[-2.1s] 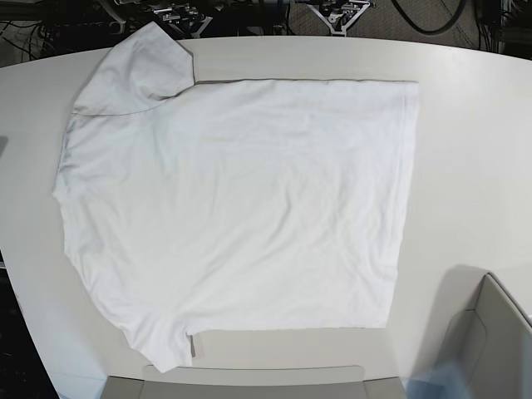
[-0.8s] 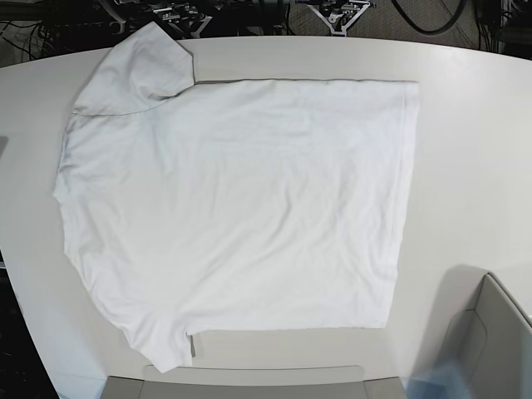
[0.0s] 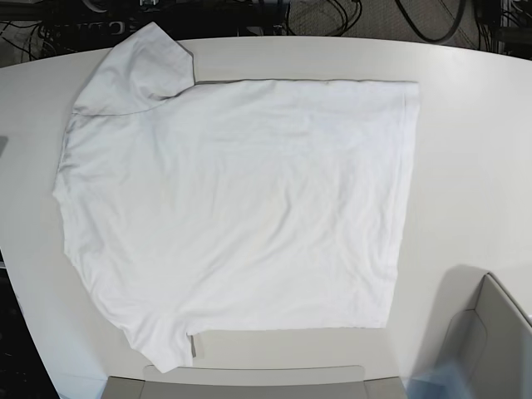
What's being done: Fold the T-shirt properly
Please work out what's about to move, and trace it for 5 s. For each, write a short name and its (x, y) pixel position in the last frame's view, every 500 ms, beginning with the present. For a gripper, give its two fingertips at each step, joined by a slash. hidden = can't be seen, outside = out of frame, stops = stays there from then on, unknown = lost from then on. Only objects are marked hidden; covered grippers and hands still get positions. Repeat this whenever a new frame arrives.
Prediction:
robot's left gripper: outside outside (391, 15)/(391, 15) (393, 36)/(388, 36) (393, 37)/(387, 37) (394, 37)/(388, 37) (391, 54)/(382, 53) (392, 76)/(381, 80) (405, 82)/(396, 88) (428, 78)/(420, 84) (397, 85)/(389, 90)
robot's right gripper: outside outside (133, 20)/(133, 20) (84, 47)/(71, 41) (98, 76)/(86, 69) (102, 75)/(91, 67) (133, 78)/(125, 71) (121, 77)/(113, 69) stops

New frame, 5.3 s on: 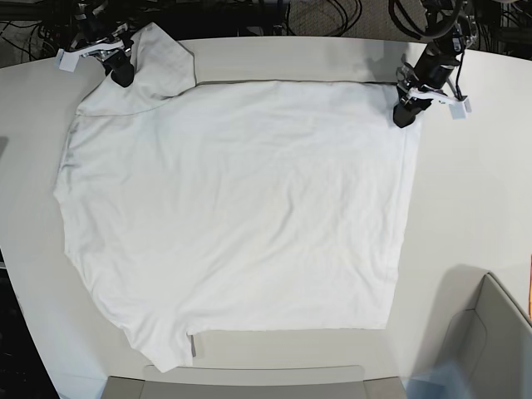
white T-shirt: (229, 201) (234, 192) (240, 183) (242, 190) (241, 208) (239, 226) (240, 229) (241, 232) stops
robot's left gripper: (387, 92)/(382, 96) (396, 84)/(396, 85) (410, 69)/(410, 69) (426, 106)/(426, 106) (416, 138)/(415, 139) (408, 168)/(407, 169) (406, 189)/(406, 190) (406, 196)/(406, 197) (411, 218)/(410, 220) (402, 211)/(395, 220) (437, 199)/(431, 209)
robot's right gripper: (124, 78)/(118, 74) (105, 79)/(105, 78) (91, 76)/(90, 75) (95, 106)/(94, 106) (91, 160)/(90, 160) (88, 192)/(87, 192) (94, 209)/(93, 208) (103, 223)/(101, 223) (107, 231)/(106, 231) (109, 231)/(102, 231) (105, 235)/(86, 234)

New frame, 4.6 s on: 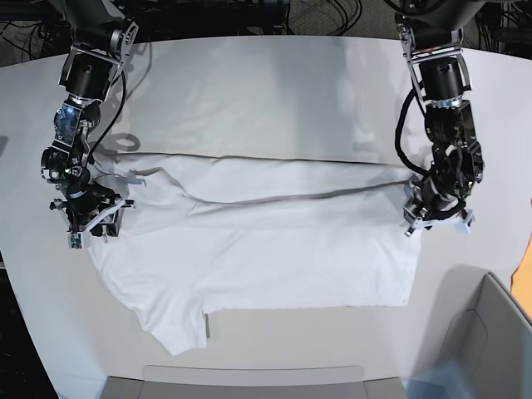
white T-shirt: (241, 235) (241, 235) (242, 235) (242, 230) (243, 207) (252, 185) (270, 165) (278, 156) (278, 156) (276, 151) (274, 148)
robot's left gripper: (406, 211)/(399, 220) (441, 199)/(435, 209) (387, 210)/(387, 211) (392, 174)/(391, 175) (392, 127)/(392, 127) (394, 83)/(394, 83) (401, 47)/(400, 47) (413, 102)/(412, 102) (405, 173)/(405, 174) (403, 173)/(402, 173) (402, 164)/(401, 165)
robot's right gripper: (110, 232)/(97, 231) (106, 234)/(87, 233) (101, 214)/(99, 214) (97, 183)/(96, 183) (101, 148)/(99, 148) (94, 136)/(93, 136) (94, 143)/(93, 144) (97, 181)/(95, 182) (138, 248)/(136, 248) (130, 205)/(129, 205) (115, 220)/(104, 223)

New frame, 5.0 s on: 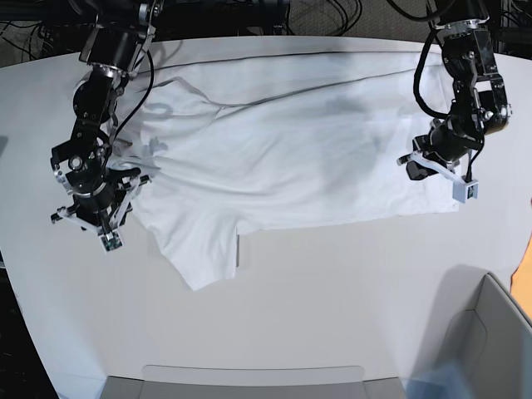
white T-shirt: (274, 148) (274, 148) (274, 148) (277, 147) (279, 146) (279, 146) (279, 146) (277, 148) (271, 153) (269, 149) (269, 136)
robot's left gripper: (402, 164)/(401, 165) (397, 165)/(396, 165) (394, 164)/(393, 164) (394, 164)/(393, 164) (400, 186)/(400, 186) (457, 197)/(442, 208) (454, 185)/(438, 190) (429, 186)/(427, 186) (441, 204)/(439, 205) (446, 189)/(445, 189) (445, 167)/(443, 167)
robot's right gripper: (115, 220)/(104, 223) (163, 289)/(142, 296) (159, 258)/(139, 260) (189, 256)/(170, 260) (188, 250)/(180, 252) (185, 247)/(171, 251) (185, 248)/(171, 251) (181, 253)/(180, 253) (167, 288)/(166, 288) (153, 265)/(152, 266) (146, 243)/(146, 243)

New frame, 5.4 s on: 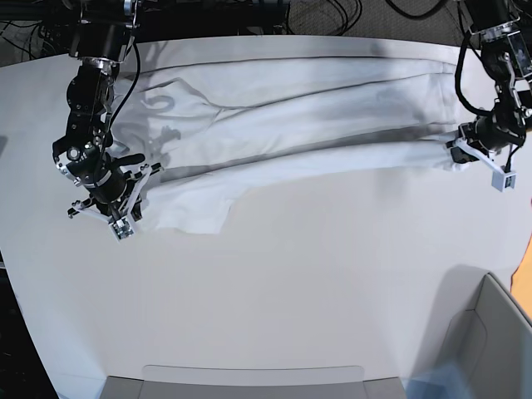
white T-shirt: (269, 126) (262, 117) (257, 114) (257, 114) (257, 114) (257, 114) (254, 117) (252, 121) (249, 125) (276, 128) (278, 123)
robot's left gripper: (447, 149)/(446, 149) (454, 126)/(452, 126) (445, 101)/(444, 101) (450, 91)/(438, 92) (470, 94)/(448, 95) (460, 90)/(437, 88) (450, 86)/(431, 82) (386, 116)/(383, 115) (417, 121)/(415, 121) (451, 111)/(448, 111) (474, 94)/(470, 92)
robot's right gripper: (130, 219)/(129, 219) (105, 202)/(104, 202) (91, 156)/(91, 156) (96, 143)/(95, 144) (105, 140)/(87, 148) (107, 136)/(89, 143) (106, 135)/(87, 142) (116, 135)/(98, 144) (114, 144)/(96, 152) (121, 142)/(103, 150) (120, 144)/(102, 152)

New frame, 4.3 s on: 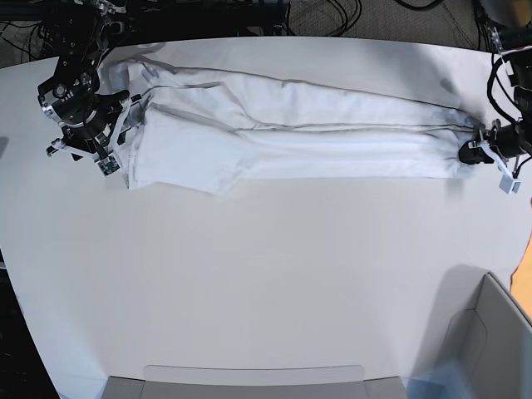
white T-shirt: (275, 130) (277, 125) (279, 121) (272, 119) (258, 121) (250, 121) (248, 121) stops
robot's left gripper: (451, 111)/(447, 111) (465, 104)/(462, 103) (448, 116)/(444, 115) (393, 131)/(388, 132) (316, 117)/(311, 117) (307, 116)/(302, 118) (295, 129)/(290, 131) (276, 120)/(271, 123) (269, 112)/(264, 115) (283, 109)/(277, 112) (268, 97)/(239, 103)
robot's right gripper: (115, 142)/(97, 151) (120, 143)/(102, 151) (121, 146)/(103, 153) (122, 146)/(103, 154) (120, 145)/(102, 153) (120, 145)/(102, 153) (121, 145)/(102, 153) (121, 144)/(103, 153) (122, 141)/(103, 149) (122, 142)/(103, 150) (128, 144)/(110, 153)

